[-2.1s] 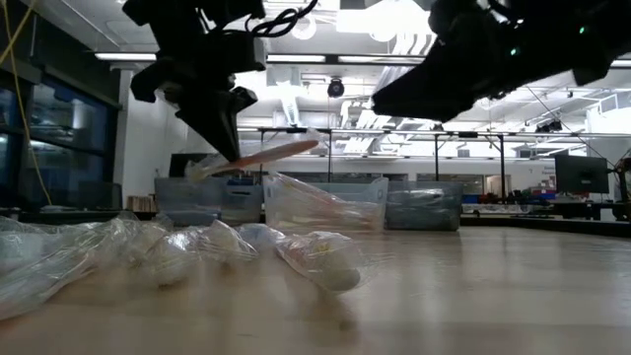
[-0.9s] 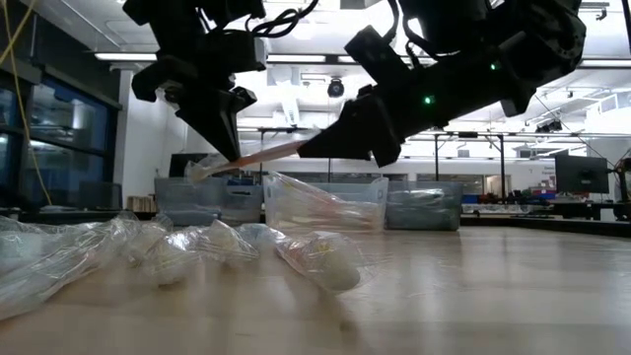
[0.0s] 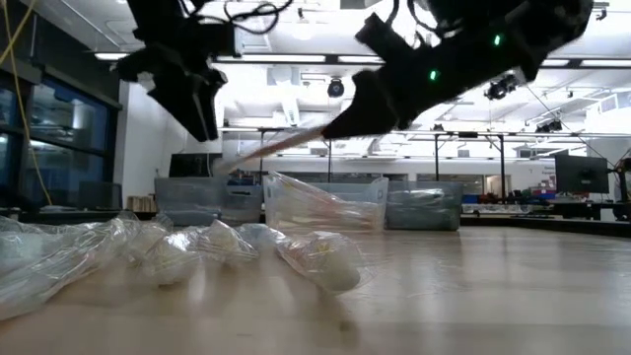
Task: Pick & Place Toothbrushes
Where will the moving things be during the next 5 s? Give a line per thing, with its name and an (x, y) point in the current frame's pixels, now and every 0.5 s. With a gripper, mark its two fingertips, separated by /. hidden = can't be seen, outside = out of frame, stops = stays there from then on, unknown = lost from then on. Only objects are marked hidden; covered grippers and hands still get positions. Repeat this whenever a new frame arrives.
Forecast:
wrapped orange toothbrush: (274, 148) (314, 153) (323, 181) (321, 198) stops
wrapped orange toothbrush: (163, 250) (163, 250) (163, 250) (163, 250) (163, 250) (163, 250) (163, 250) (163, 250) (163, 250) (168, 248) (188, 213)
wrapped orange toothbrush: (219, 244) (219, 244) (219, 244) (219, 244) (219, 244) (219, 244) (219, 244) (219, 244) (219, 244) (225, 245) (240, 248)
wrapped blue toothbrush: (254, 237) (254, 237) (254, 237) (254, 237) (254, 237) (254, 237) (254, 237) (254, 237) (254, 237) (257, 237) (270, 237)
robot's left gripper: (215, 140)/(206, 142) (203, 143)/(197, 143) (197, 156)/(191, 154) (194, 155)/(187, 152) (184, 165)/(170, 162) (174, 197)/(155, 198) (169, 217)/(147, 219) (172, 230)/(148, 233) (167, 223)/(139, 226) (149, 240)/(137, 241) (144, 220)/(143, 220)
robot's right gripper: (322, 137)/(323, 137) (348, 137)/(348, 137) (356, 180)/(357, 180) (355, 163)/(369, 167) (371, 102)/(380, 119) (383, 69)/(383, 95) (411, 39)/(402, 78) (412, 40)/(405, 77) (413, 42)/(406, 79) stops

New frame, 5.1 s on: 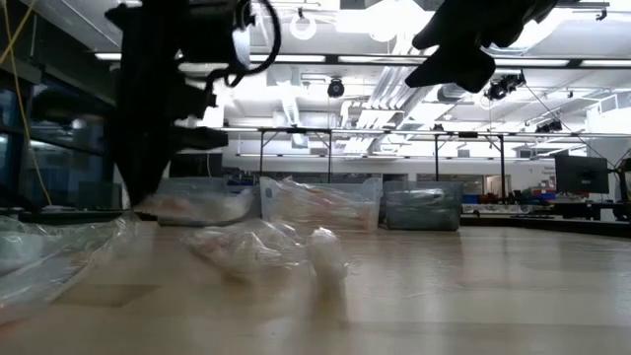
wrapped orange toothbrush: (192, 206) (251, 127) (303, 70) (306, 84) (302, 96) (308, 104) (317, 111) (314, 140) (313, 171) (321, 200) (321, 200)
robot's left gripper: (143, 207)/(142, 207) (180, 157)/(179, 157) (246, 125)/(245, 125) (261, 124)/(261, 124) (246, 137)/(246, 137) (242, 139)/(241, 140) (216, 132)/(204, 136) (206, 167)/(199, 171) (209, 172)/(203, 175) stops
robot's right gripper: (413, 47)/(407, 82) (423, 78)/(425, 104) (388, 77)/(390, 102) (315, 39)/(324, 66) (316, 63)/(323, 78) (321, 77)/(322, 78) (340, 87)/(341, 87) (329, 126)/(329, 126) (329, 146)/(332, 148) (332, 137)/(347, 146) (348, 124)/(358, 132)

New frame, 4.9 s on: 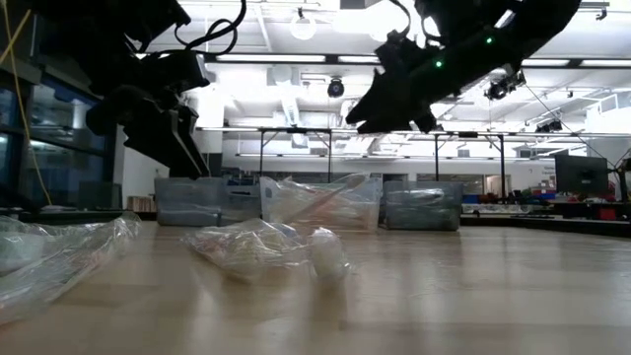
wrapped green toothbrush: (39, 245) (39, 245) (39, 245) (39, 245) (39, 245) (39, 245) (39, 245) (39, 245) (41, 245) (53, 244) (112, 214)
wrapped orange toothbrush: (63, 270) (63, 270) (63, 270) (63, 270) (63, 270) (63, 270) (63, 270) (63, 270) (64, 270) (91, 270) (187, 268)
robot's left gripper: (207, 174)/(200, 176) (207, 174)/(199, 176) (207, 174)/(199, 176) (207, 174)/(199, 177) (206, 174)/(199, 177) (206, 174)/(199, 177) (203, 177)/(195, 179) (131, 197)/(101, 193) (126, 214)/(70, 215) (99, 246)/(71, 249) (1, 239)/outside
robot's right gripper: (346, 121)/(357, 131) (358, 156)/(365, 156) (358, 172)/(368, 164) (360, 176)/(364, 172) (358, 176)/(359, 175) (366, 177)/(366, 177) (359, 175)/(368, 172) (369, 141)/(380, 142) (379, 145)/(388, 147) (386, 148)/(394, 151) (394, 149)/(400, 153)

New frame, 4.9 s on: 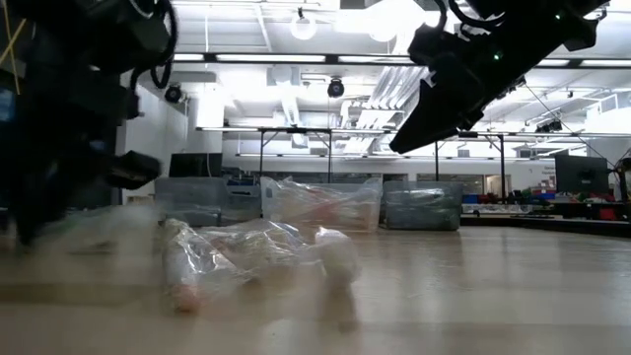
wrapped green toothbrush: (91, 233) (199, 141) (268, 111) (272, 113) (272, 114) (280, 117) (331, 123) (413, 131) (402, 160) (404, 181) (412, 192)
robot's left gripper: (29, 248)/(24, 248) (126, 168)/(125, 168) (192, 142)/(192, 141) (198, 142)/(197, 142) (198, 142)/(198, 142) (200, 142)/(196, 142) (172, 146)/(165, 147) (187, 140)/(181, 140) (191, 138)/(185, 138) stops
robot's right gripper: (391, 148)/(397, 151) (401, 111)/(405, 122) (370, 77)/(367, 87) (312, 87)/(319, 98) (293, 107)/(302, 112) (298, 111)/(299, 111) (354, 109)/(354, 109) (434, 120)/(435, 119) (420, 142)/(421, 142) (414, 173)/(415, 173) (412, 172)/(425, 171)

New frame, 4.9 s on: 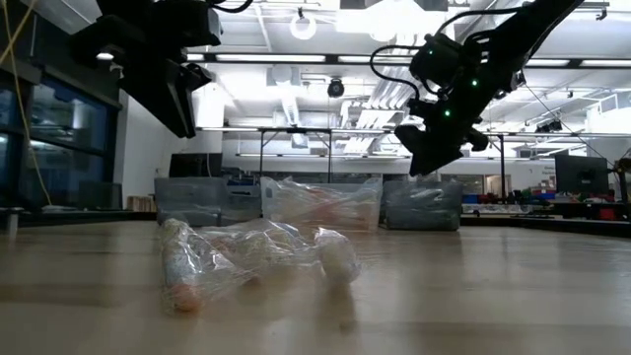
wrapped orange toothbrush: (185, 268) (185, 268) (185, 268) (180, 263) (166, 250) (165, 207) (203, 153) (249, 149) (256, 150) (252, 155) (253, 155)
wrapped orange toothbrush: (333, 253) (333, 253) (333, 253) (357, 253) (415, 251) (450, 251) stops
robot's left gripper: (192, 136)/(187, 136) (196, 139)/(189, 139) (182, 166)/(159, 163) (186, 228)/(133, 232) (145, 251)/(132, 252) (59, 238)/(58, 238) (152, 173)/(151, 173) (190, 167)/(190, 167) (195, 165)/(195, 165) (192, 166)/(192, 166) (195, 164)/(186, 165)
robot's right gripper: (413, 176)/(421, 175) (418, 154)/(433, 157) (418, 134)/(429, 140) (420, 127)/(430, 133) (420, 126)/(430, 133) (418, 114)/(427, 124) (380, 98)/(386, 110) (342, 105)/(339, 115) (320, 138)/(319, 133) (313, 141)/(314, 139) (315, 141)/(315, 140)

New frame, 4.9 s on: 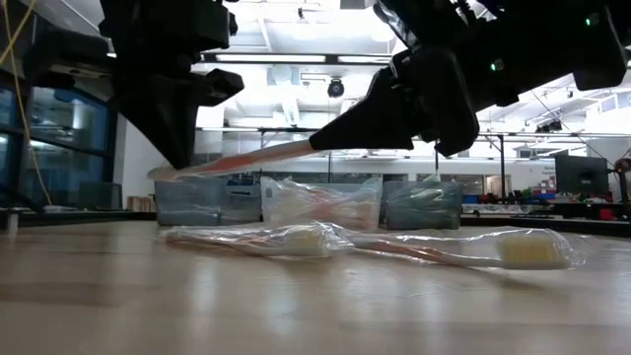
wrapped orange toothbrush: (246, 159) (278, 141) (319, 160) (319, 181) (319, 191) stops
wrapped orange toothbrush: (452, 251) (452, 251) (452, 251) (452, 251) (452, 251) (452, 251) (449, 251) (446, 250) (446, 245) (413, 202) (363, 140)
wrapped orange toothbrush: (256, 242) (256, 242) (256, 242) (256, 242) (256, 242) (256, 242) (256, 242) (239, 242) (196, 243) (170, 244) (170, 244)
wrapped blue toothbrush: (276, 237) (276, 237) (276, 237) (276, 237) (276, 237) (276, 237) (276, 237) (270, 237) (254, 237) (245, 238) (245, 238)
robot's left gripper: (193, 166)/(190, 166) (182, 135)/(166, 137) (169, 157)/(154, 160) (171, 158)/(157, 160) (176, 156)/(162, 157) (181, 153)/(168, 155) (183, 152)/(170, 154) (184, 152)/(171, 153) (184, 152)/(171, 153) (182, 152)/(169, 153) (170, 171)/(158, 174)
robot's right gripper: (315, 140)/(315, 140) (331, 123)/(332, 123) (350, 139)/(351, 139) (351, 167)/(354, 167) (351, 158)/(366, 163) (387, 139)/(396, 157) (406, 200)/(406, 209) (390, 247)/(395, 241) (413, 262)/(417, 258) (412, 201)/(412, 201) (342, 134)/(342, 134)

